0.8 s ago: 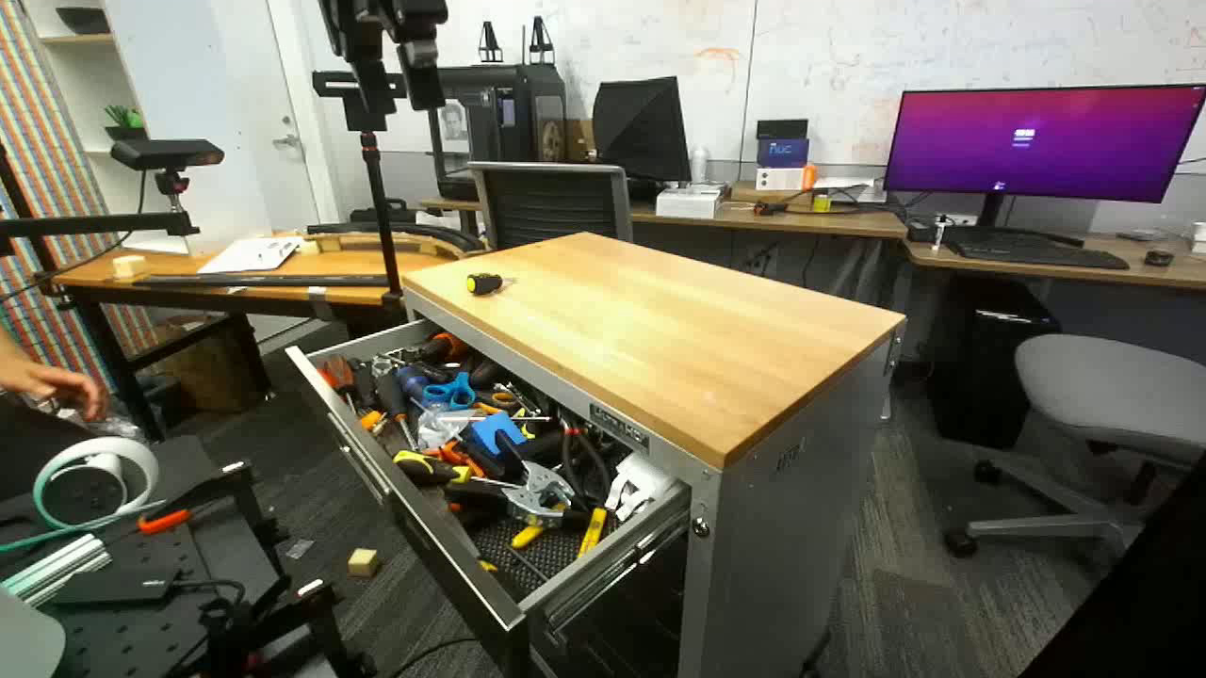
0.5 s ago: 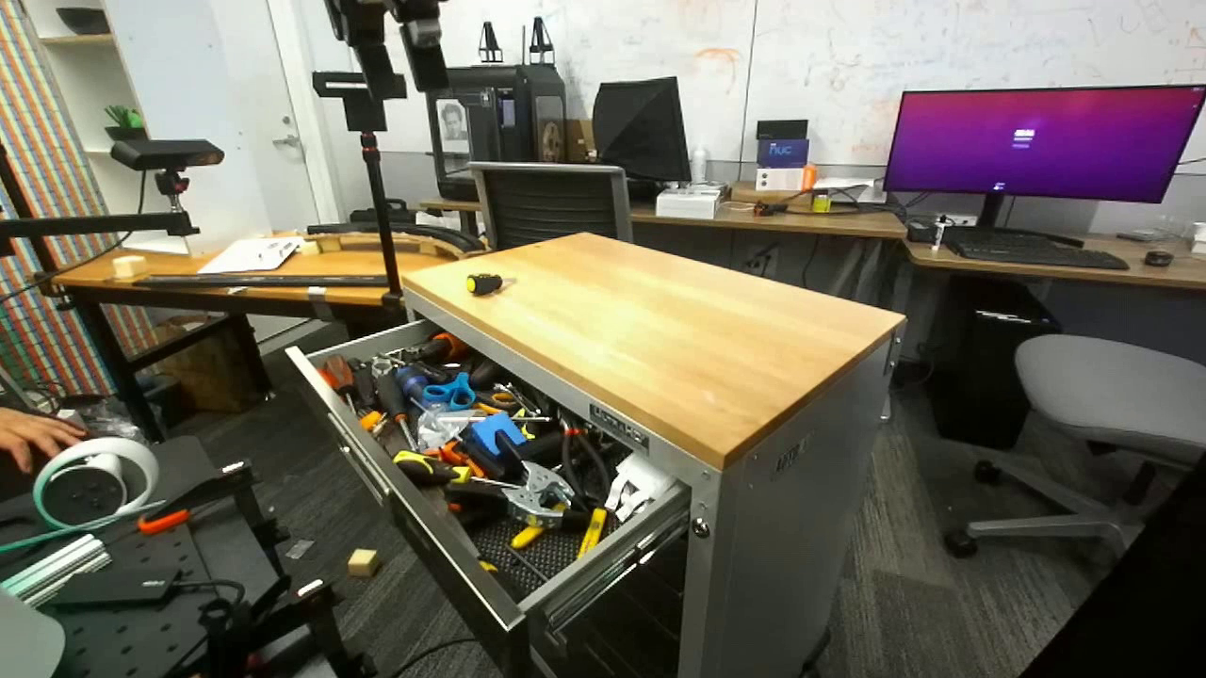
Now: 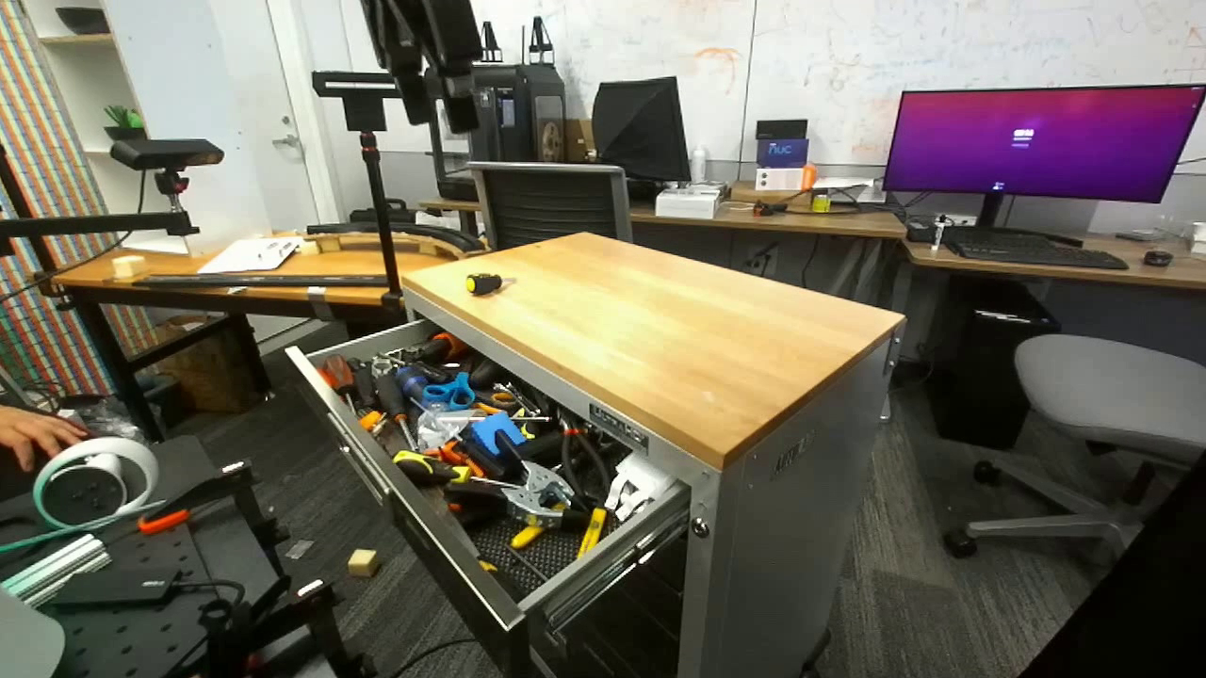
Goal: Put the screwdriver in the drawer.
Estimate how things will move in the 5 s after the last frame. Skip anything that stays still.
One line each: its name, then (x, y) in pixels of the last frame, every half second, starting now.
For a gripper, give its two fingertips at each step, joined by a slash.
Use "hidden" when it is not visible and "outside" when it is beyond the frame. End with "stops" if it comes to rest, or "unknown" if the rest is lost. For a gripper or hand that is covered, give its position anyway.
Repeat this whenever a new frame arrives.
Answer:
stubby black and yellow screwdriver: (488, 284) (488, 284) (488, 284) (488, 284) (488, 284) (488, 284) (482, 284) (476, 307) (469, 335) (475, 386) (477, 403)
gripper: (468, 131)/(427, 126) (469, 221)/(425, 208) (466, 261)/(425, 253) (502, 263)/(468, 260) (512, 274)/(483, 271) (504, 283)/(486, 279) (492, 287)/(482, 283) (485, 311)/(477, 306) (478, 342)/(471, 335) (482, 361)/(469, 342) (423, 425)/(413, 392)

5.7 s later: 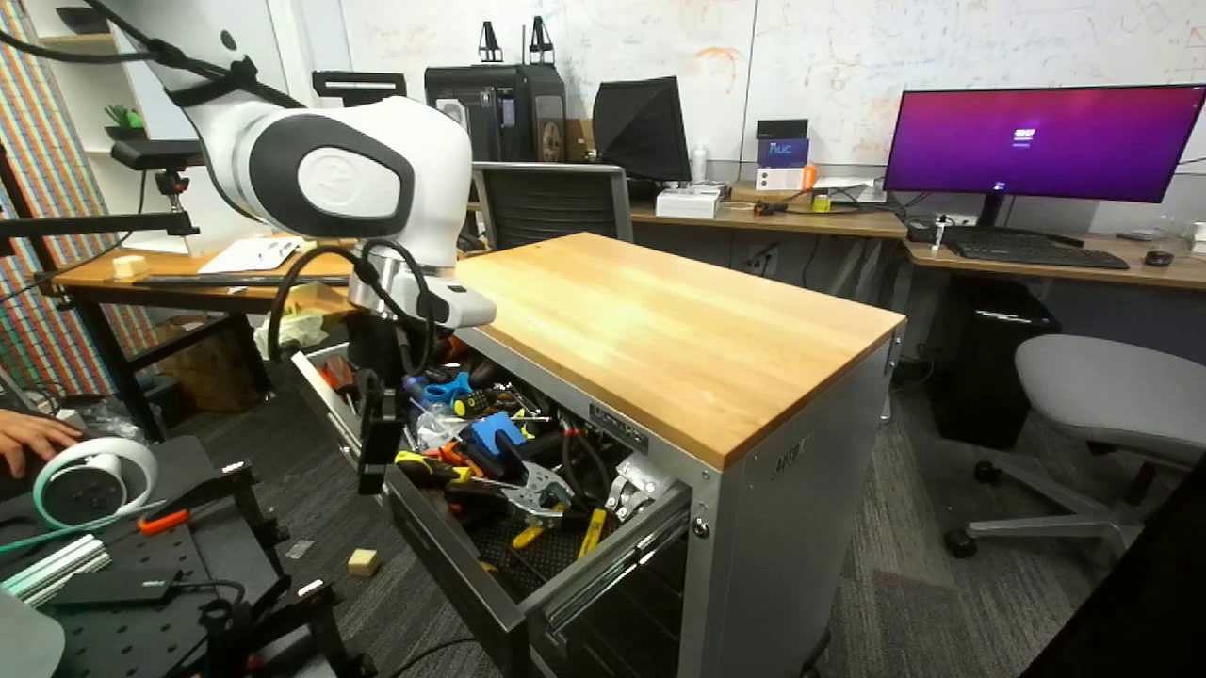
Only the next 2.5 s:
metal tool drawer with black front: (484, 465) (508, 455) (556, 433) (599, 412) (613, 404) (614, 403)
gripper: (372, 494)/(370, 477) (391, 501)/(391, 500) (469, 470)/(468, 468) (532, 438)/(529, 437) (553, 422)/(550, 421) (552, 394)/(534, 383)

